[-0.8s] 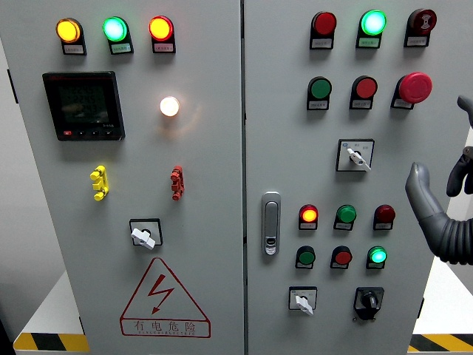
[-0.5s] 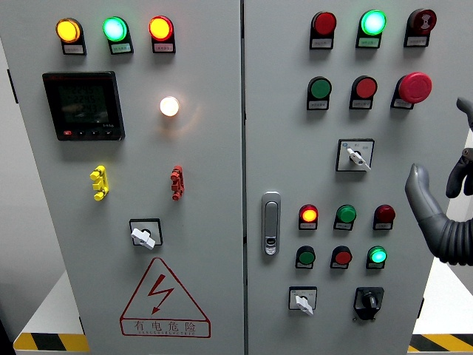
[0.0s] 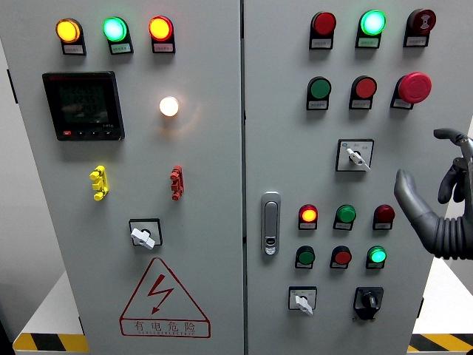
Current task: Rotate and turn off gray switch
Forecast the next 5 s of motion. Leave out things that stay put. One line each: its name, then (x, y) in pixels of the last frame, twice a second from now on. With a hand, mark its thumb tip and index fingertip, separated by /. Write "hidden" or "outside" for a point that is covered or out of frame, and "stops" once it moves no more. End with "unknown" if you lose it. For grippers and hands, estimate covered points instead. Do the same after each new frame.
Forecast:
gray five-fingered robot hand: (403, 172)/(435, 133) (372, 170)/(403, 162) (352, 167)/(383, 164) (337, 167)/(371, 164) (332, 166)/(366, 163) (330, 166)/(364, 163) (340, 161)/(364, 164) (346, 156)/(364, 165) (350, 154)/(365, 167) (356, 163)/(365, 169) (362, 179)/(367, 168)

